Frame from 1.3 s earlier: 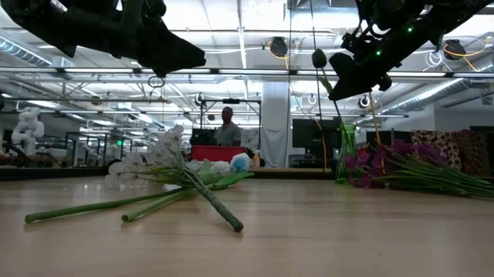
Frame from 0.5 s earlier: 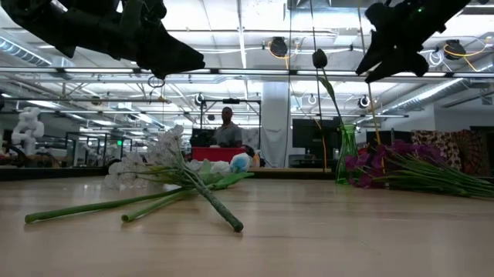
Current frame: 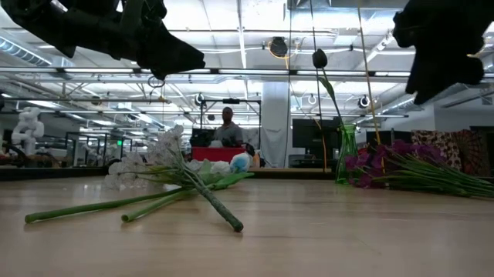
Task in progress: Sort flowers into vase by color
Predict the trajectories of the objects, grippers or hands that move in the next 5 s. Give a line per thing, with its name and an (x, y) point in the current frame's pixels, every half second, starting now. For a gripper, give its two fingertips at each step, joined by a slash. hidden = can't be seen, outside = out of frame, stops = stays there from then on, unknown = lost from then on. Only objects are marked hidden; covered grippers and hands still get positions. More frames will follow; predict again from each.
purple flower bunch: (411, 164) (411, 164) (411, 164) (411, 164) (408, 164) (404, 163) (392, 144) (367, 77) (296, 8) (246, 4) (238, 7)
purple flower bunch: (411, 177) (411, 177) (411, 177) (411, 177) (409, 177) (407, 177) (390, 175) stops
robot's left gripper: (204, 64)/(203, 57) (203, 68)/(202, 62) (203, 69)/(201, 63) (202, 72)/(200, 66) (202, 73)/(200, 67) (201, 75)/(199, 69) (201, 75)/(199, 69) (202, 72)/(200, 66) (206, 54)/(205, 45) (209, 48)/(205, 36) (218, 56)/(210, 34)
robot's right gripper: (409, 95)/(417, 104) (446, 134)/(458, 136) (450, 144)/(460, 142) (457, 155)/(468, 151) (445, 180)/(458, 177) (437, 176)/(438, 176) (407, 141)/(407, 141) (364, 74)/(364, 74) outside outside outside

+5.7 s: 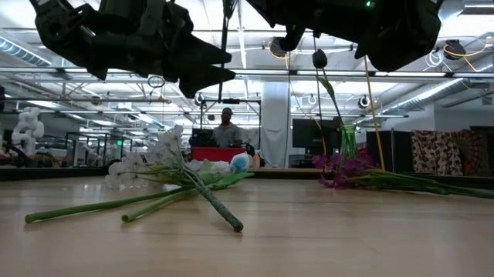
purple flower bunch: (228, 11) (228, 11) (229, 13) (230, 24) (230, 26) (230, 28) (227, 28) (224, 32) stops
robot's left gripper: (234, 74)/(229, 58) (231, 76)/(229, 70) (229, 78)/(229, 78) (225, 93)/(225, 92) (216, 95)/(216, 94) (215, 95)/(215, 95) (214, 92)/(213, 92) (206, 100)/(206, 99) stops
robot's right gripper: outside outside outside (226, 7)/(231, 20) (228, 24)/(237, 41) (233, 29)/(242, 45) (228, 21)/(233, 40) (218, 14)/(223, 33) (218, 15)/(223, 34) (219, 21)/(221, 28) (220, 25)/(220, 27)

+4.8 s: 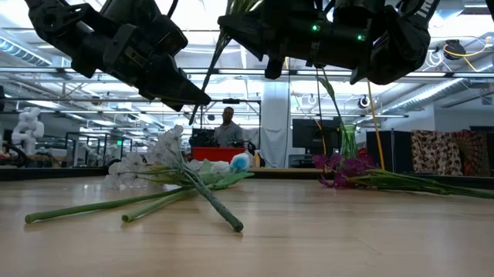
purple flower bunch: (225, 33) (225, 35) (226, 32) (240, 24) (284, 4) (330, 0) (357, 2) (363, 27) (363, 44) (363, 59) (359, 71)
robot's left gripper: (207, 100)/(206, 99) (210, 102)/(204, 95) (213, 108)/(206, 97) (209, 114)/(202, 104) (210, 113)/(202, 102) (212, 109)/(204, 98) stops
robot's right gripper: (220, 24)/(221, 26) (219, 26)/(220, 28) (221, 23)/(221, 25) (230, 15)/(231, 17) outside outside outside (355, 31)/(356, 32) (356, 54)/(356, 55) (355, 66)/(355, 67) (347, 78)/(348, 79)

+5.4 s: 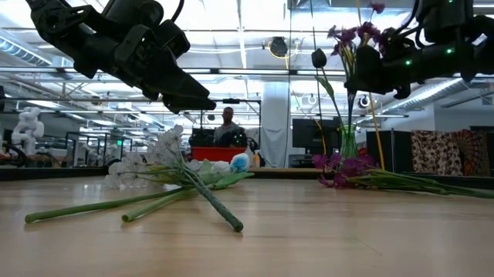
purple flower bunch: (356, 80) (354, 87) (351, 94) (353, 99) (354, 99) (356, 99) stops
robot's right gripper: (344, 86)/(345, 86) (342, 93)/(343, 93) (340, 100)/(341, 101) (340, 104)/(345, 106) (338, 107)/(350, 111) (349, 110)/(363, 118) (363, 117)/(377, 126) (377, 107)/(387, 125) (402, 130)/(414, 148) (414, 153)/(431, 157) (404, 173)/(423, 170)

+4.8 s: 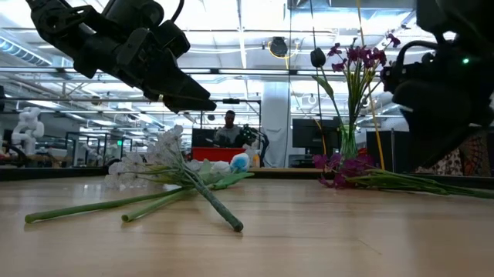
purple flower bunch: (388, 176) (388, 176) (388, 176) (388, 176) (383, 175) (376, 167) (362, 131) (337, 74) (306, 41) (286, 17) (253, 1)
robot's left gripper: (214, 107)/(207, 97) (214, 107)/(207, 97) (214, 107)/(207, 97) (214, 107)/(207, 97) (214, 107)/(207, 97) (214, 107)/(207, 97) (217, 102)/(212, 92) (216, 86)/(211, 74) (217, 80)/(212, 67) (224, 37)/(214, 15) (241, 33)/(233, 11)
robot's right gripper: (408, 171)/(425, 168) (404, 181)/(423, 178) (403, 191)/(420, 190) (399, 190)/(410, 191) (391, 185)/(395, 186) (381, 181)/(382, 181) (358, 142)/(359, 144) (326, 74)/(327, 75) (288, 35)/(289, 37) (280, 15)/(280, 16) outside

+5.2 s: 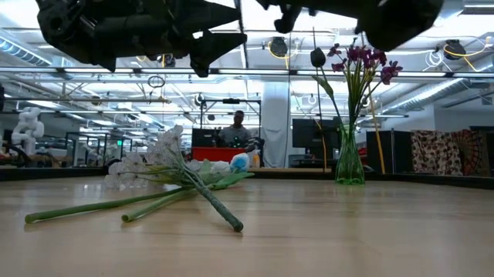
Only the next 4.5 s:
purple flower bunch: (234, 0) (230, 0) (229, 0) (234, 14) (237, 26) (237, 35) (237, 43) (236, 45) (238, 42) (262, 8)
robot's left gripper: (245, 36)/(239, 15) (245, 36)/(239, 17) (243, 29)/(242, 25) (241, 64)/(240, 62) (234, 91)/(234, 90) (233, 94)/(232, 93) (229, 103)/(228, 102) (227, 105)/(227, 105) (229, 107)/(227, 105) (230, 112)/(226, 105)
robot's right gripper: outside outside outside outside/(221, 2) outside/(247, 13) (239, 26)/(255, 36) (229, 29)/(244, 42) (229, 23)/(242, 35) (235, 28)/(236, 28) outside

